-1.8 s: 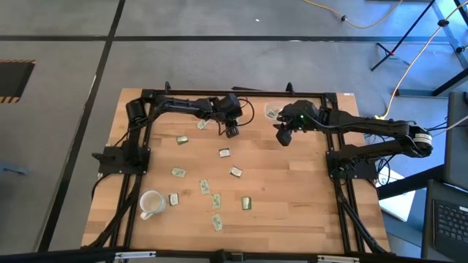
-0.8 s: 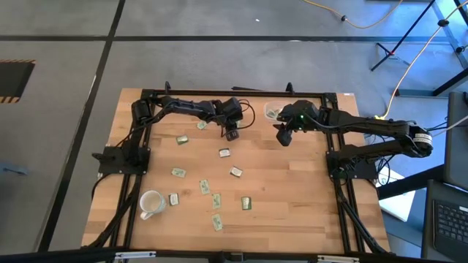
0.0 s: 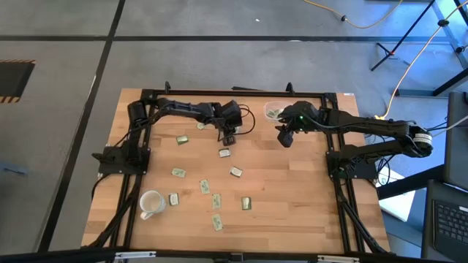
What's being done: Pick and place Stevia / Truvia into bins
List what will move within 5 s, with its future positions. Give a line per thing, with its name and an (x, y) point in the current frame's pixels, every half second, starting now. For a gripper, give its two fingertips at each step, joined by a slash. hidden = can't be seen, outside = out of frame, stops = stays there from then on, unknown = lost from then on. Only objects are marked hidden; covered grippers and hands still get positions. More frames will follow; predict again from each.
green sweetener packet: (235, 129) (249, 138) (254, 145) (258, 142) (262, 138) (268, 129) hidden hidden hidden hidden hidden
robot's left gripper: (236, 131)/(236, 131) (248, 141)/(248, 141) (251, 146)/(251, 146) (252, 147)/(252, 147) (252, 147)/(252, 147) (242, 135)/(241, 138) (238, 128)/(238, 131) (220, 113)/(221, 117) (211, 111)/(213, 116) (204, 117)/(206, 121) (204, 121)/(205, 123)
robot's right gripper: (275, 128)/(279, 122) (268, 143)/(268, 135) (261, 146)/(259, 137) (258, 146)/(257, 141) (258, 143)/(258, 143) (270, 118)/(270, 118) (278, 111)/(278, 111) (280, 113)/(281, 112) (279, 115)/(283, 111) stops

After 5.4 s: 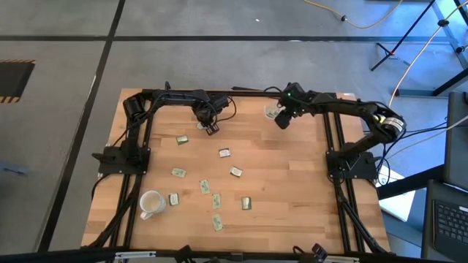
green sweetener packet: (202, 123) (202, 123) (202, 123) (204, 130) (205, 131) hidden (245, 153) (247, 153) (251, 149) (259, 138) (266, 129)
robot's left gripper: (205, 123)/(205, 123) (204, 123)/(206, 125) (205, 125)/(205, 125) (209, 132)/(209, 132) (213, 129)/(213, 129) (240, 132)/(240, 132) (246, 152)/(246, 152) (249, 153)/(249, 153) (249, 152)/(249, 152) (245, 139)/(243, 143) (214, 126)/(214, 130)
robot's right gripper: (280, 115)/(284, 111) (283, 113)/(287, 108) (283, 113)/(287, 109) (284, 114)/(288, 110) (284, 114)/(288, 110) (263, 130)/(264, 124) (254, 144)/(252, 136) (249, 155)/(246, 147) (248, 156)/(247, 152) (250, 149)/(249, 149) (275, 111)/(275, 111)

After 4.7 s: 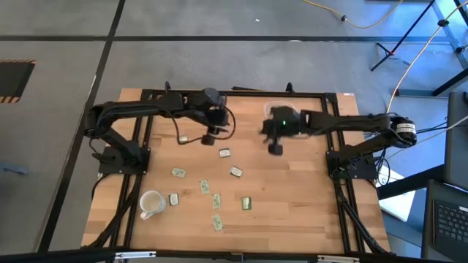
green sweetener packet: (262, 134) (268, 125) (274, 115) (278, 109) hidden hidden hidden hidden hidden hidden hidden
green and white sweetener packet: (182, 140) (182, 140) (182, 140) (182, 140) (182, 140) (182, 140) (182, 140) hidden hidden (227, 148) (228, 149)
robot's left gripper: (229, 126)/(227, 131) (214, 125)/(214, 129) (214, 124)/(214, 128) (204, 121)/(205, 125) (190, 128)/(191, 131) (183, 136)/(185, 138) (185, 138)/(186, 140) (184, 141)/(185, 142) (190, 139)/(190, 139) (221, 143)/(221, 143) (231, 145)/(231, 146)
robot's right gripper: (259, 133)/(259, 133) (281, 108)/(281, 108) (281, 115)/(282, 114) (282, 111)/(285, 107) (282, 104)/(286, 100) (281, 104)/(286, 100) (281, 104)/(286, 100) (281, 104)/(286, 100) (274, 111)/(278, 106) (254, 138)/(251, 131) (240, 149)/(237, 142)

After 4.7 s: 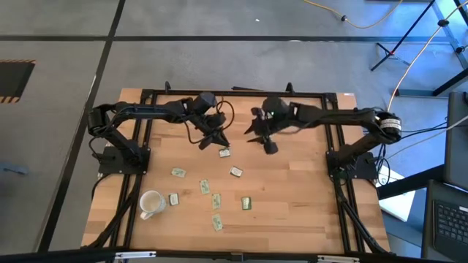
green and white sweetener packet: (227, 148) (229, 150) (231, 152) (232, 153) (233, 153) (233, 152) (238, 146) (263, 126) (275, 107) (276, 109) hidden
robot's left gripper: (229, 145)/(229, 146) (231, 147)/(231, 147) (234, 151)/(234, 151) (235, 151)/(235, 151) (235, 150)/(235, 151) (235, 151)/(235, 151) (235, 141)/(234, 143) (228, 131)/(228, 135) (229, 134)/(229, 138) (229, 134)/(230, 138) (230, 138)/(230, 142)
robot's right gripper: (247, 142)/(245, 135) (237, 151)/(234, 143) (237, 154)/(233, 146) (238, 154)/(235, 146) (238, 153)/(235, 147) (236, 151)/(235, 148) (237, 148)/(237, 148) (265, 121)/(265, 121) (279, 108)/(279, 108) (279, 111)/(280, 111) (282, 108)/(286, 104)

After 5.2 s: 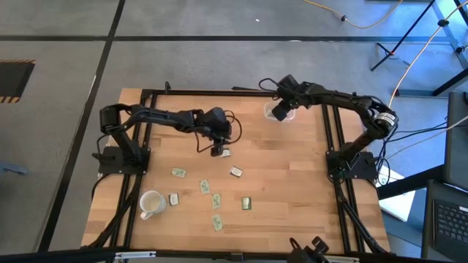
white-backed sweetener packet: (224, 153) (224, 153) (225, 153) (226, 153) (228, 149) (233, 137) (238, 126) (240, 121) (240, 121) (244, 118) (250, 112)
robot's left gripper: (231, 140)/(231, 144) (228, 147)/(228, 151) (227, 150)/(227, 153) (227, 151)/(227, 152) (230, 144)/(230, 144) (237, 120)/(237, 120) (238, 120)/(238, 120) (236, 118)/(236, 118) (235, 118)/(235, 119) (236, 121)/(236, 121) (236, 120)/(236, 122)
robot's right gripper: (282, 106)/(286, 102) (282, 104)/(286, 101) (282, 105)/(286, 101) (282, 105)/(286, 102) (256, 122)/(256, 117) (242, 132)/(242, 127) (240, 127)/(241, 122) (238, 125)/(239, 120) (237, 126)/(237, 121) stops

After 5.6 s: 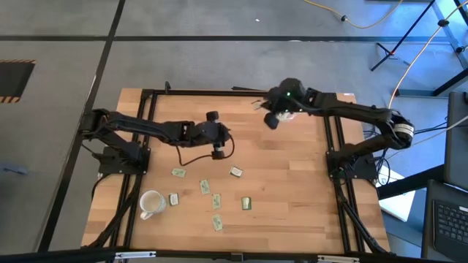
white-backed sweetener packet: (257, 104) (271, 106) (275, 110) (275, 113) stops
white-backed sweetener packet: (236, 172) (236, 172) (236, 172) (236, 172) (236, 172) (236, 172) (235, 169) (233, 166) (232, 164) (232, 162) (235, 148)
robot's left gripper: (231, 130)/(232, 135) (229, 139)/(229, 144) (228, 142)/(228, 146) (228, 144)/(228, 149) (233, 157)/(232, 161) (237, 163)/(236, 167) (235, 165)/(233, 169) (229, 162)/(228, 163) (227, 161)/(227, 161) (230, 158)/(230, 159) (233, 141)/(233, 141)
robot's right gripper: (261, 105)/(261, 105) (276, 107)/(276, 107) (276, 114)/(277, 113) (281, 107)/(284, 104) (278, 108)/(281, 104) (278, 113)/(281, 109) (278, 113)/(281, 109) (278, 113)/(281, 109) (276, 115)/(279, 110) (268, 125)/(270, 120) (267, 127)/(269, 121)

